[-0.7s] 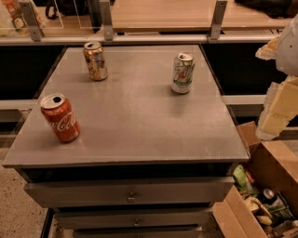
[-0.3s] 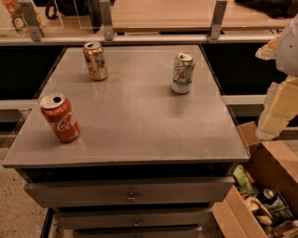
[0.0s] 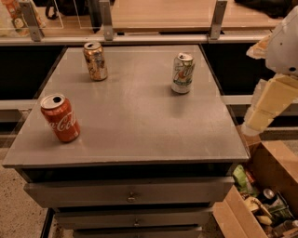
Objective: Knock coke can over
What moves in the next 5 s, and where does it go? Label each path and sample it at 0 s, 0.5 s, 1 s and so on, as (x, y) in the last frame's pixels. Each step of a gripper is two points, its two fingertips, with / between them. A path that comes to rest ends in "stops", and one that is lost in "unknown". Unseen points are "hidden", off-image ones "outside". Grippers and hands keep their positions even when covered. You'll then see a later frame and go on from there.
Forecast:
robot gripper: (247, 131)/(248, 53) (203, 123)/(217, 52) (171, 118)/(191, 50) (145, 114)/(168, 48) (133, 115)/(157, 53) (124, 118)/(150, 60) (112, 121)/(138, 66) (100, 125)/(127, 73) (92, 132)/(115, 79) (82, 138)/(103, 82) (69, 142)/(88, 84)

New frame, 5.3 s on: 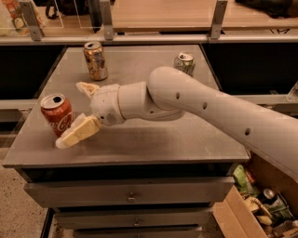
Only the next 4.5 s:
red Coca-Cola can: (61, 118) (61, 117) (60, 117) (80, 106) (100, 95) (120, 90) (140, 99) (156, 103) (171, 106) (174, 106)
robot gripper: (60, 144)/(78, 85) (53, 136)/(70, 91) (45, 129)/(61, 97) (68, 118)/(80, 88) (90, 107)/(98, 80) (113, 103)/(118, 79) (138, 115)/(139, 92) (155, 119)/(153, 96) (171, 123)/(168, 100) (175, 124)/(171, 101)

